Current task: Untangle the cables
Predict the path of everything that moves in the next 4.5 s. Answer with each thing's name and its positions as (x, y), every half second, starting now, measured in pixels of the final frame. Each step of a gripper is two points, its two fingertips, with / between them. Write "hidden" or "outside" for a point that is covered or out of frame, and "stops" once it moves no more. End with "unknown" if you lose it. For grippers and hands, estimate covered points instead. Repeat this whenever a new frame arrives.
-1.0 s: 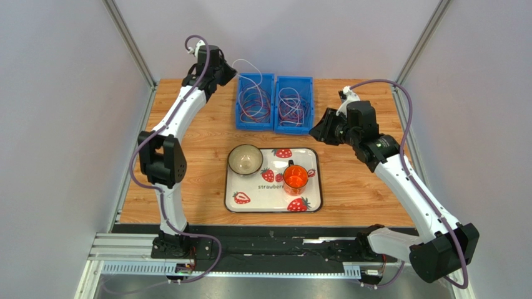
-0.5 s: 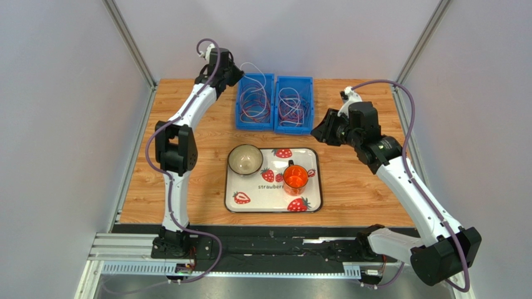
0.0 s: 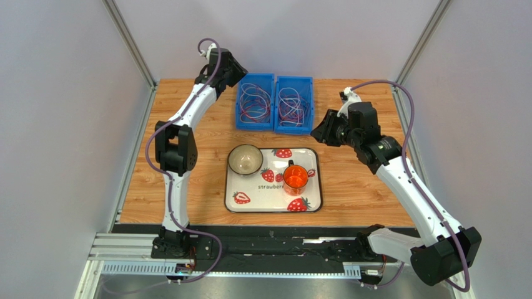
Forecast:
robot's left gripper: (242, 76)/(247, 71) (230, 79)/(237, 74) (199, 112)/(207, 110) (188, 146)/(196, 145) (184, 138)/(192, 138) (179, 138)/(202, 139) stops
robot's right gripper: (311, 134)/(317, 134) (309, 135)/(315, 136) (303, 134)/(319, 135) (290, 137)/(309, 136) (291, 141)/(310, 137) (316, 136)/(340, 134) (343, 147)/(369, 147) (347, 153)/(371, 155) (344, 149)/(367, 151) (344, 148)/(367, 150)

